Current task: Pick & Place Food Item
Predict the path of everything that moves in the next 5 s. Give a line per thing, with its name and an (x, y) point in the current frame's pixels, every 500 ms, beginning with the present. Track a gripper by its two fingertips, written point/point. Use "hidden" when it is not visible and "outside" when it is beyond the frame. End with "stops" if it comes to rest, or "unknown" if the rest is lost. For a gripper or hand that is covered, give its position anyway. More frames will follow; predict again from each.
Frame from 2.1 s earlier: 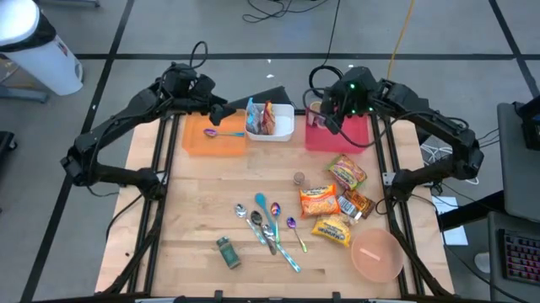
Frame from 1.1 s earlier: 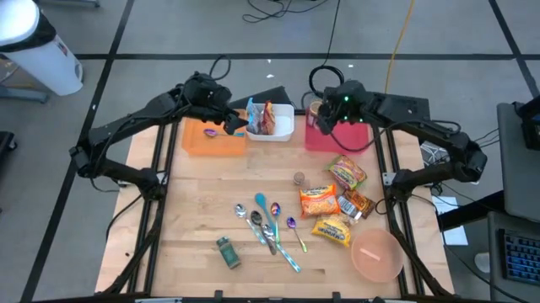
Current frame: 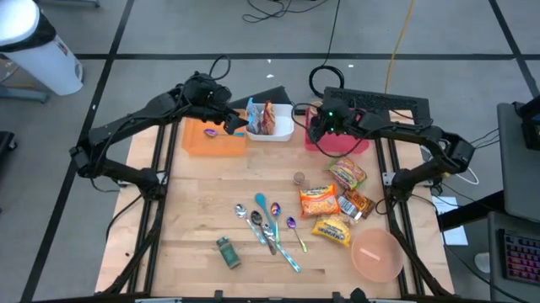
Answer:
robot's left gripper: (239, 115)/(248, 122) (239, 115)/(248, 122) (239, 114)/(248, 122) (239, 114)/(248, 122) (239, 115)/(248, 122) (239, 115)/(248, 122) (241, 117)/(249, 125) (242, 119)/(250, 127) (250, 140)/(252, 150) (261, 152)/(260, 167) (248, 163)/(247, 177)
robot's right gripper: (310, 125)/(317, 120) (313, 123)/(321, 120) (312, 120)/(321, 118) (311, 121)/(320, 119) (310, 122)/(320, 119) (306, 121)/(317, 118) (306, 123)/(317, 119) (307, 115)/(318, 110) (296, 113)/(299, 107) (283, 134)/(285, 128) (286, 175)/(289, 162)

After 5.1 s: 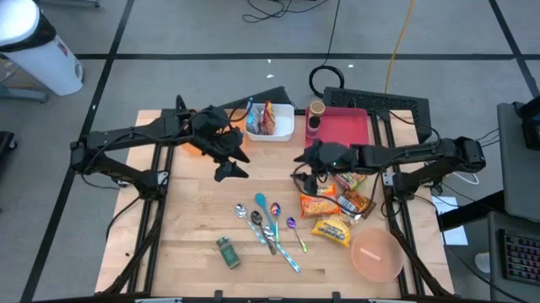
small gray-lidded shaker: (299, 179) (299, 179) (299, 179) (299, 179) (300, 178) (307, 168) (322, 144) (335, 138) (325, 124) (312, 128) (306, 134)
robot's left gripper: (249, 162)/(248, 176) (253, 155)/(252, 169) (253, 155)/(252, 169) (253, 155)/(252, 169) (253, 155)/(252, 169) (253, 154)/(252, 169) (252, 148)/(253, 162) stops
robot's right gripper: (290, 175)/(294, 162) (291, 183)/(295, 170) (294, 184)/(298, 172) (295, 184)/(299, 172) (296, 182)/(299, 174) (303, 171)/(307, 163) (322, 144)/(327, 138) (331, 140)/(337, 134) (324, 124)/(330, 117) (314, 131)/(320, 125) (309, 136)/(316, 130)

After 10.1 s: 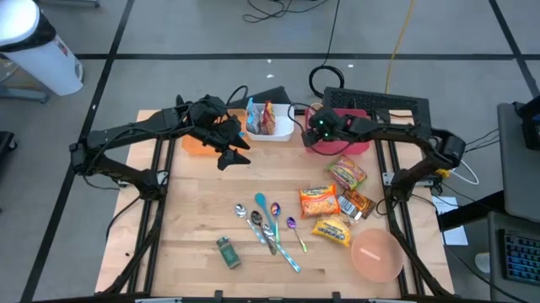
orange ramen packet: (319, 201) (319, 201) (319, 201) (319, 201) (319, 201) (319, 201) (319, 201) (317, 201) (314, 201) (304, 186) (292, 186)
robot's left gripper: (249, 149)/(250, 162) (245, 142)/(245, 156) (241, 145)/(242, 158) (241, 147)/(241, 160) (242, 144)/(242, 158) (243, 143)/(242, 157) (242, 143)/(242, 157) (242, 144)/(242, 157) (243, 143)/(242, 157) (254, 137)/(251, 151) (274, 153)/(268, 162)
robot's right gripper: (307, 134)/(318, 131) (296, 133)/(305, 129) (284, 139)/(289, 134) (303, 156)/(309, 148) (323, 191)/(332, 185) (331, 202)/(343, 197) (325, 203)/(336, 199) (327, 201)/(333, 199) (326, 199)/(326, 199) (314, 179)/(314, 179) (297, 186)/(297, 186)

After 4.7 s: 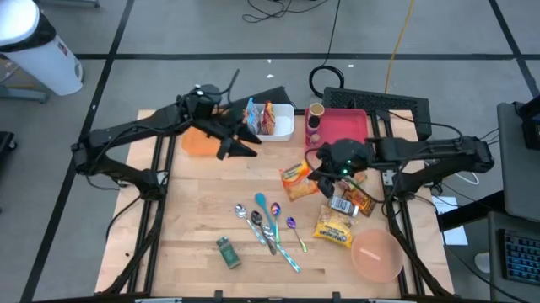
orange ramen packet: (300, 180) (286, 190) (284, 189) (285, 188) (285, 186) (286, 183) (287, 167) (286, 150) (283, 136) (286, 137) (282, 125)
robot's left gripper: (261, 143)/(257, 155) (280, 158)/(273, 167) (289, 169)/(282, 177) (290, 171)/(284, 178) (288, 173)/(286, 175) (286, 175)/(286, 175) (287, 163)/(287, 163) (291, 138)/(291, 138) (289, 132)/(289, 132) (289, 127)/(289, 127) (290, 118)/(290, 118)
robot's right gripper: (308, 178)/(308, 178) (294, 189)/(294, 189) (290, 188)/(290, 188) (289, 187)/(289, 187) (289, 187)/(289, 187) (289, 185)/(289, 184) (290, 172)/(291, 164) (290, 159)/(293, 150) (294, 143)/(298, 134) (298, 136)/(303, 127) (297, 137)/(302, 130)

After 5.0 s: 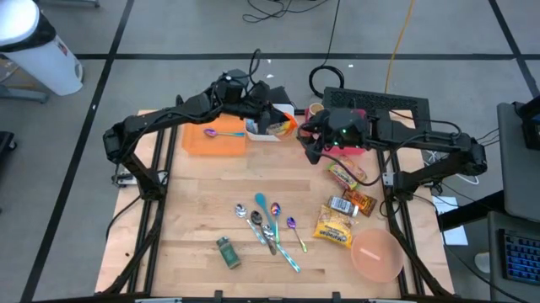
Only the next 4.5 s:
orange ramen packet: (282, 125) (282, 127) (283, 131) (285, 147) (282, 158) (275, 159) (273, 159) (273, 161) (277, 158) (278, 152)
robot's left gripper: (290, 118)/(290, 118) (290, 120)/(290, 120) (290, 121)/(290, 122) (287, 122)/(284, 129) (284, 124)/(282, 136) (283, 142)/(280, 153) (282, 147)/(279, 159) (283, 150)/(281, 158) (282, 153)/(282, 153) (282, 147)/(282, 148)
robot's right gripper: (297, 137)/(302, 130) (300, 135)/(303, 130) (300, 134)/(300, 134) (297, 150)/(297, 150) (295, 158)/(295, 158) (286, 159)/(286, 159) (285, 157)/(285, 157) (285, 159)/(285, 159) (286, 160)/(286, 160) (289, 151)/(289, 146)

